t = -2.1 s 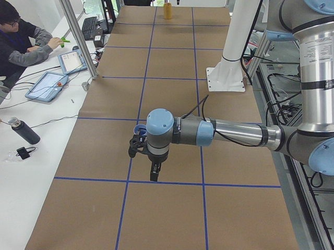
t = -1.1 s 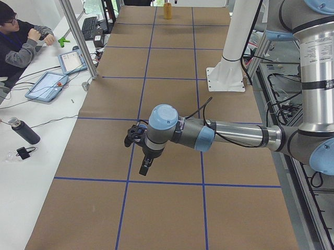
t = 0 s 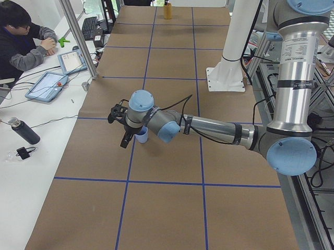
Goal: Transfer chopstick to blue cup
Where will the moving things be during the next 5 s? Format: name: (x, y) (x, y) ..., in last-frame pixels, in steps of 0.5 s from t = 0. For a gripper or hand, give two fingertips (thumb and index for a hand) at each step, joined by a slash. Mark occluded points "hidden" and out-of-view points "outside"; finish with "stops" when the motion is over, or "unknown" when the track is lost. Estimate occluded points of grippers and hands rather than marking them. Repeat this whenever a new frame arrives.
blue cup: (141, 134) (141, 134) (141, 134) (141, 134) (141, 130) (144, 109) (149, 85) (158, 75) (162, 71) stops
hand on the left: (53, 40)/(55, 43) (53, 40)/(55, 43) (53, 40)/(55, 43) (53, 40)/(55, 43) (53, 39)/(55, 42) (50, 39)/(52, 42) (45, 40)/(48, 43) stops
robot's left gripper: (125, 145)/(133, 130) (133, 139)/(137, 126) (133, 142)/(137, 129) (136, 145)/(140, 136) (140, 137)/(140, 136) (140, 113)/(140, 113) (150, 88)/(150, 87) (160, 76)/(160, 76) (163, 76)/(163, 76) (164, 77)/(165, 75) (157, 72)/(159, 64)
robot's right gripper: (165, 7)/(166, 4) (164, 15)/(164, 11) stops

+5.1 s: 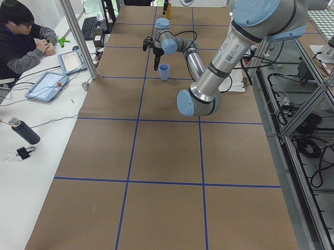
robot's left gripper: (155, 71)/(157, 62) (139, 88)/(146, 79) (111, 131)/(124, 120) (108, 174)/(122, 158) (114, 184)/(128, 168) (118, 188)/(132, 172) (123, 191)/(136, 175) stops
robot's right gripper: (164, 16)/(164, 12) (164, 15)/(164, 12) (164, 11)/(164, 7) (166, 4)/outside (167, 0)/outside (168, 2)/outside (167, 4)/outside (166, 5)/(165, 2) (166, 4)/(166, 1) (166, 3)/(166, 3) (166, 1)/(166, 0)

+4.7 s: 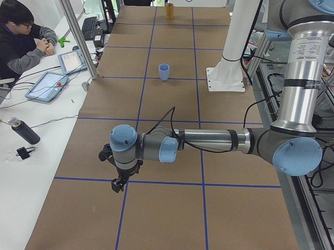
pink chopstick: hidden hidden hidden hidden hidden hidden (155, 35) (158, 47) (159, 56) (159, 61) (159, 65)
robot's left gripper: (122, 189)/(136, 174) (122, 190)/(136, 174) (122, 190)/(136, 174) (123, 191)/(137, 175) (136, 197)/(147, 180) (146, 192)/(153, 173) (149, 192)/(154, 172) (151, 194)/(157, 174) stops
robot's right gripper: (166, 3)/(166, 2) outside outside outside outside (149, 4)/(149, 3) (151, 25)/(151, 25) (153, 35)/(154, 35) (155, 45)/(156, 44) (158, 51)/(158, 50) (157, 53)/(160, 49)

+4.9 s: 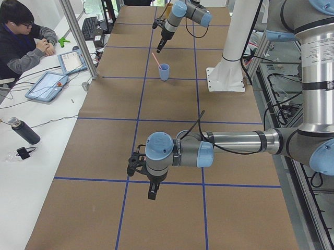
robot's left gripper: (153, 195)/(158, 175) (153, 195)/(158, 175) (154, 196)/(159, 176) (156, 190)/(159, 170) (160, 182)/(162, 162) stops
robot's right gripper: (158, 53)/(160, 51) (152, 48)/(157, 42) (142, 33)/(145, 27) (144, 18)/(144, 12) (159, 8)/(159, 3) (171, 7)/(172, 2) (173, 7)/(175, 2) stops

